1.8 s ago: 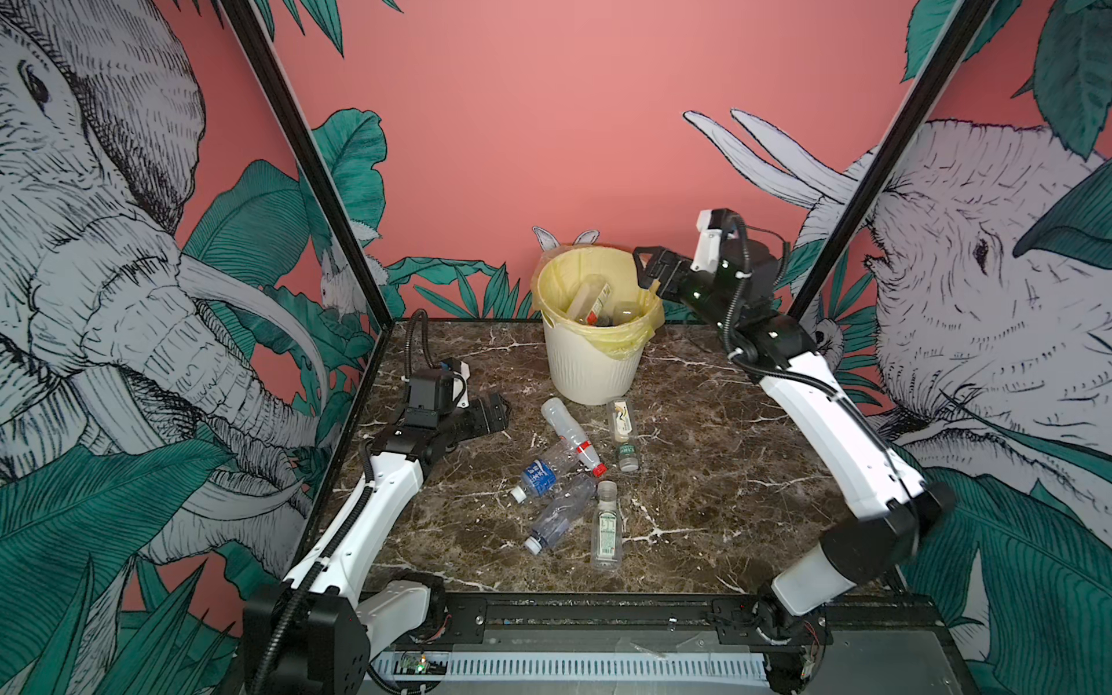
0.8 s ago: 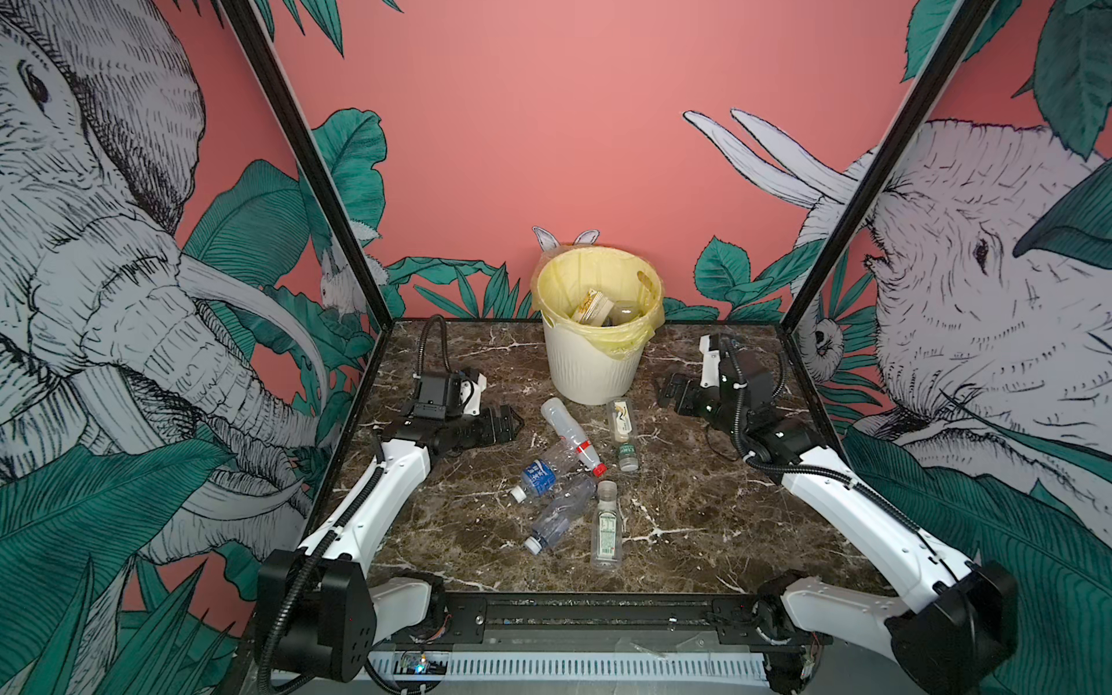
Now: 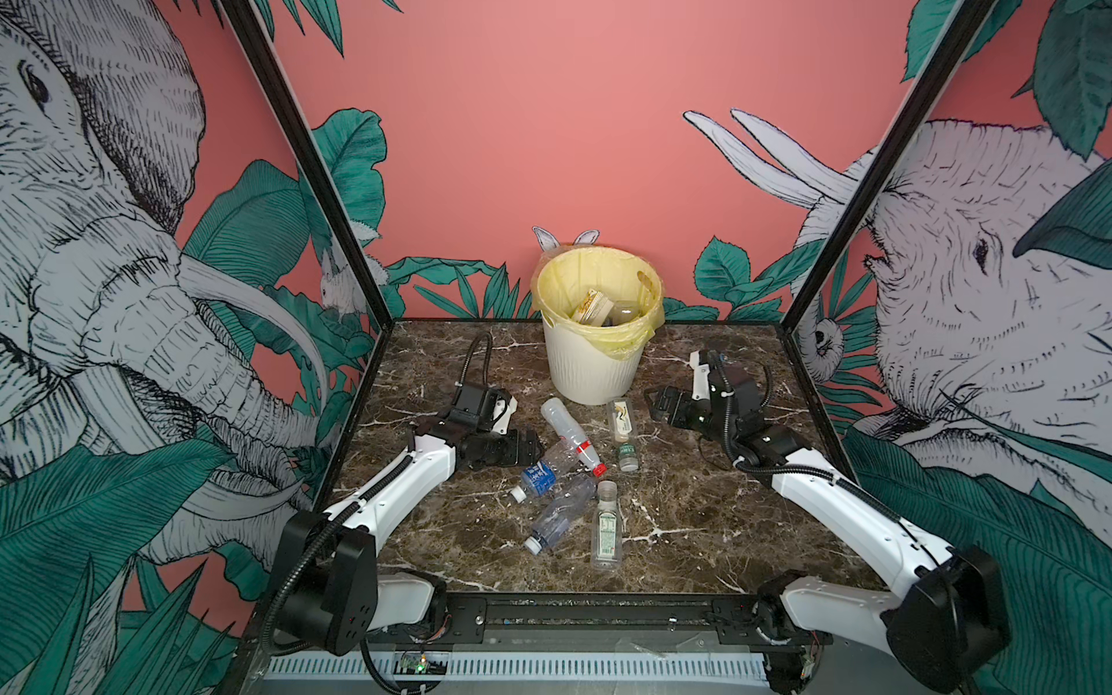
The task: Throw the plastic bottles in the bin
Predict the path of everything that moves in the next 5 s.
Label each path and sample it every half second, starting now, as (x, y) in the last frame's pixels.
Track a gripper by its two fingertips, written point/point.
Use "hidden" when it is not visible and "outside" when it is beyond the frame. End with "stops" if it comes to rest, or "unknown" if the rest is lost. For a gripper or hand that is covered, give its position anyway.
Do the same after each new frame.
blue-label bottle: (547, 467) (547, 467) (547, 467) (547, 467) (547, 471) (535, 474) (526, 473) (525, 467) (525, 450) (532, 430) (538, 409)
left gripper: (537, 436)/(537, 460) (543, 441)/(541, 466) (550, 445)/(545, 471) (556, 450)/(549, 476) (561, 452)/(553, 478) (553, 457)/(544, 483) (546, 457)/(537, 483) (541, 451)/(534, 477) (540, 436)/(536, 461) (547, 419)/(542, 443) (554, 400)/(548, 425)

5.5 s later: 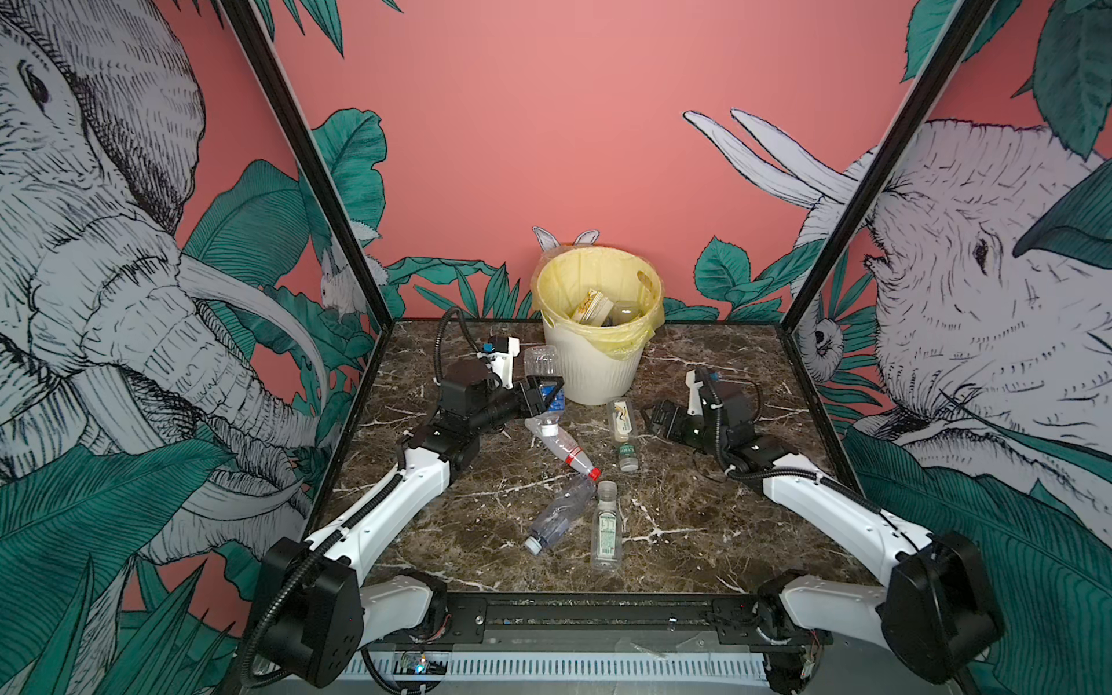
blue-label bottle: (544, 387) (568, 359) (592, 330) (601, 318) stops
left gripper: (561, 381)/(553, 407) (574, 326)/(564, 352) (586, 272)/(576, 298) (579, 274)/(570, 300) (558, 314)/(553, 340) (538, 354)/(537, 380) (530, 381)/(529, 407) (530, 396)/(528, 422) (528, 409)/(526, 435) (527, 420)/(527, 445) (527, 424)/(527, 449)
right gripper: (650, 405)/(650, 431) (651, 405)/(650, 431) (651, 405)/(650, 431) (649, 407)/(647, 433) (645, 411)/(642, 436) (641, 415)/(638, 440) (630, 415)/(628, 440) (619, 412)/(617, 438) stops

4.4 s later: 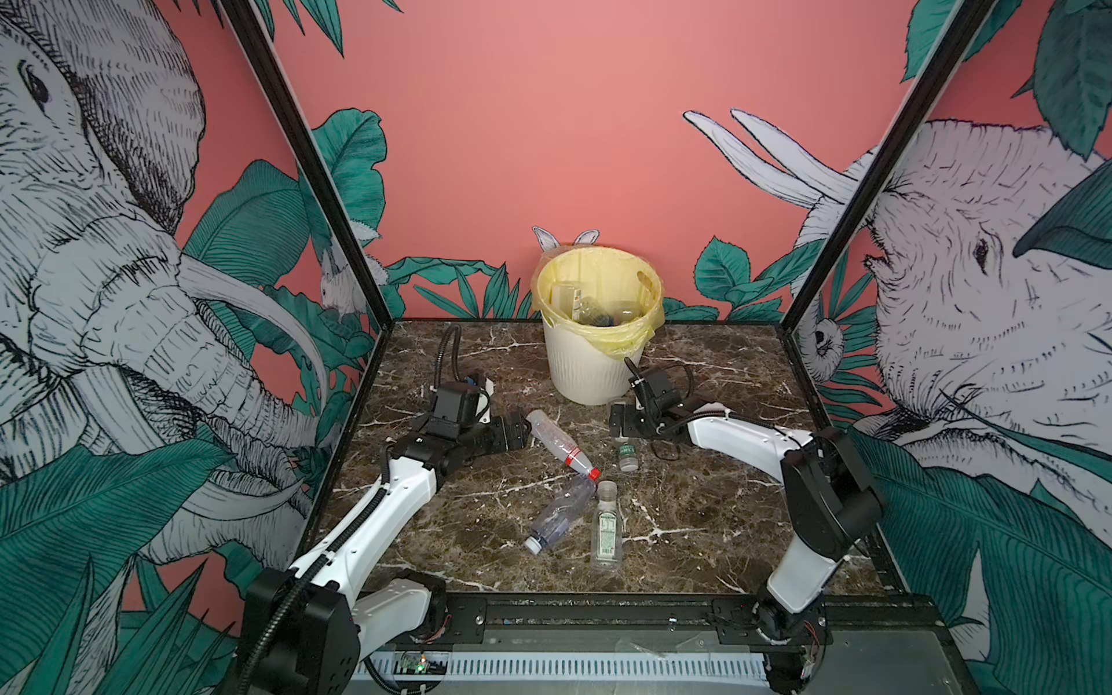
small green-label bottle: (624, 436) (624, 436) (624, 436) (630, 441) (639, 442) (638, 429) (641, 411) (655, 400) (666, 380) (643, 336) (614, 311)
right gripper: (612, 408)/(612, 434) (612, 409)/(612, 434) (612, 410)/(613, 434) (620, 416)/(622, 439) (628, 416)/(630, 441) (629, 405)/(633, 432) (631, 391)/(638, 421) (645, 384)/(653, 417) (658, 364)/(665, 399) (627, 296)/(633, 330) (601, 266)/(603, 297)

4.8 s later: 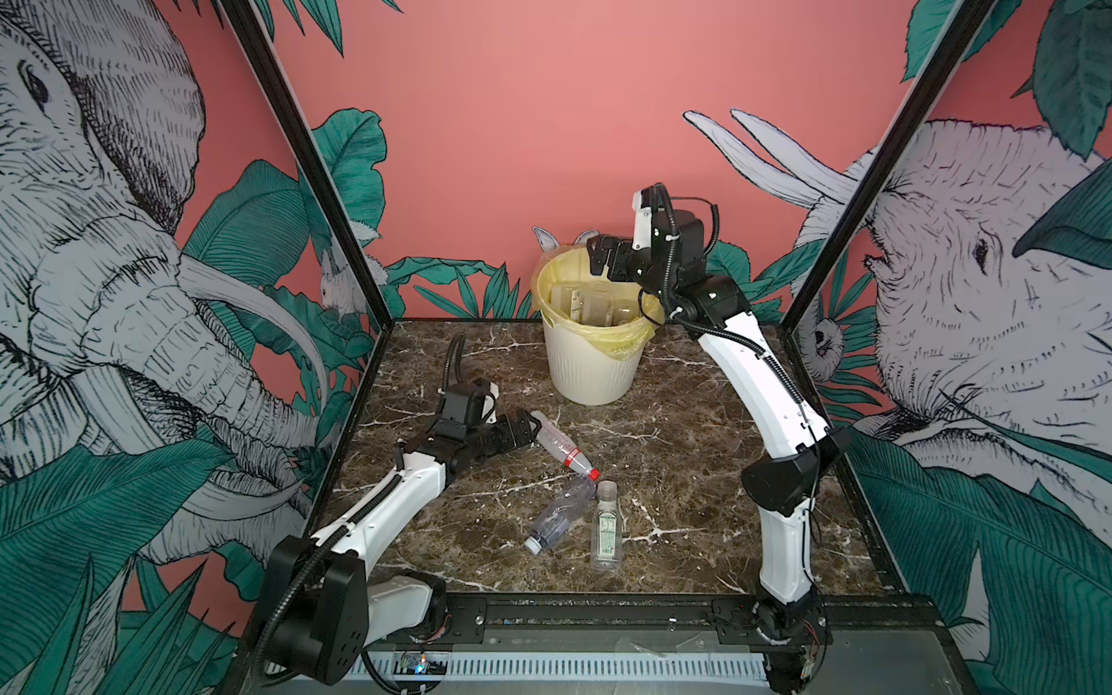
left gripper: (535, 415)/(535, 440) (537, 419)/(536, 443) (538, 423)/(537, 447) (548, 436)/(544, 461) (558, 456)/(553, 483) (562, 478)/(556, 506) (567, 493)/(558, 521) (569, 498)/(560, 527) (572, 501)/(564, 530) (568, 502)/(559, 532) (564, 504)/(555, 533)
right gripper: (589, 240)/(592, 271) (618, 306)/(619, 335) (647, 372)/(646, 400) (650, 403)/(650, 429) (652, 417)/(652, 444) (652, 426)/(652, 453) (647, 426)/(647, 452) (641, 422)/(641, 448) stops

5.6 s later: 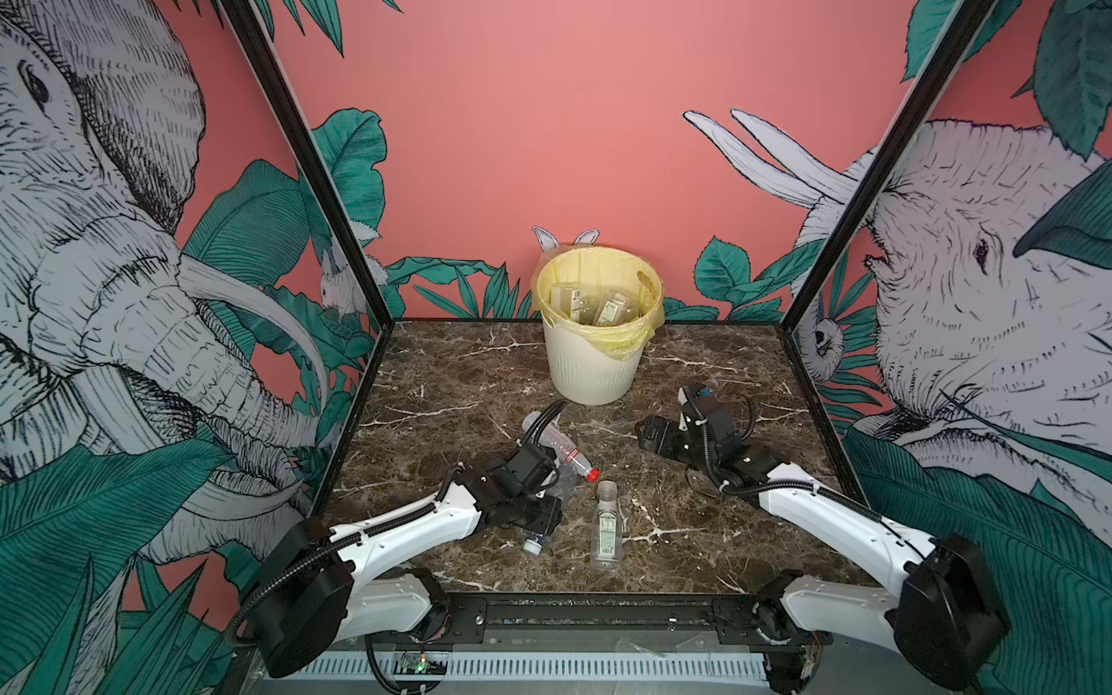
clear bottle with white cap: (551, 507) (549, 498) (542, 469) (540, 440) (543, 410) (535, 392) (525, 389) (544, 297) (601, 304) stops
left gripper: (561, 502)/(553, 532) (561, 494)/(552, 523) (553, 471)/(546, 500) (553, 445)/(545, 474) (556, 416)/(547, 447) (549, 400)/(540, 430) (539, 400)/(530, 429) (561, 306)/(551, 337) (568, 252)/(561, 278) (522, 266)/(514, 302) (510, 327)/(510, 355)

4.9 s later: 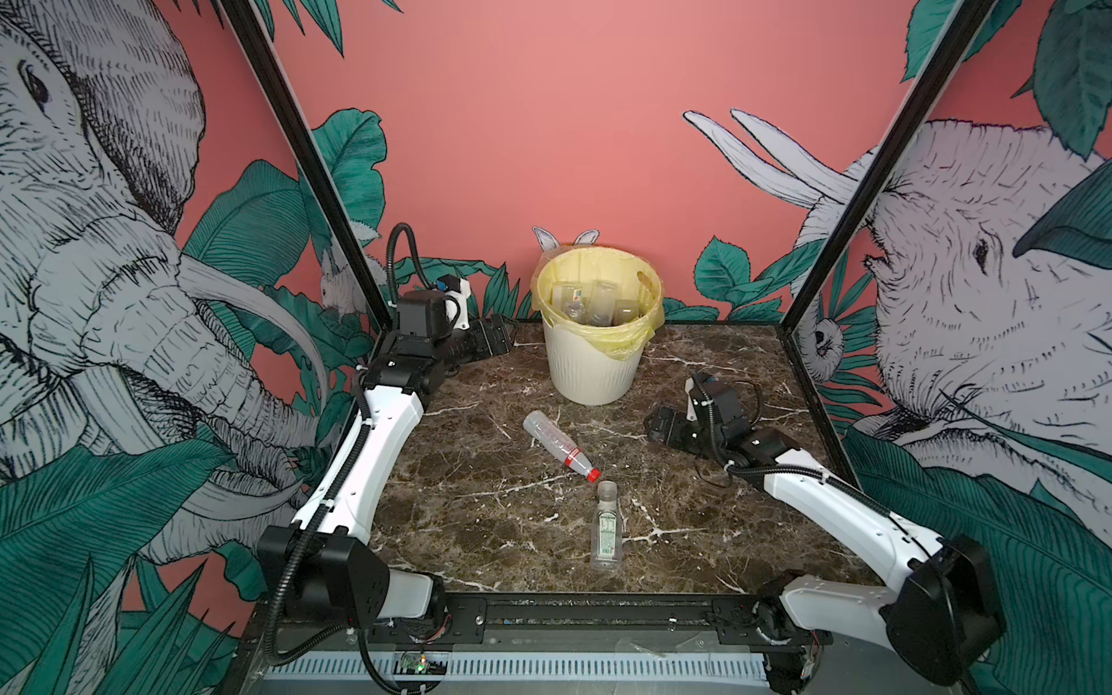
square bottle with pale label: (606, 523) (606, 523) (606, 523) (606, 523) (606, 523) (606, 523) (606, 523) (608, 524) (610, 525) (634, 509) (643, 489)
left gripper: (511, 321)/(511, 349) (507, 349)/(507, 377) (507, 367)/(506, 394) (502, 382)/(504, 408) (502, 388)/(502, 414) stops
right gripper: (650, 412)/(650, 438) (646, 424)/(646, 450) (634, 446)/(633, 473) (626, 460)/(624, 488) (612, 479)/(610, 507) (596, 491)/(595, 520) (591, 500)/(592, 526) (592, 506)/(593, 531) (592, 511)/(594, 535) (618, 493)/(621, 517) (630, 471)/(632, 495)

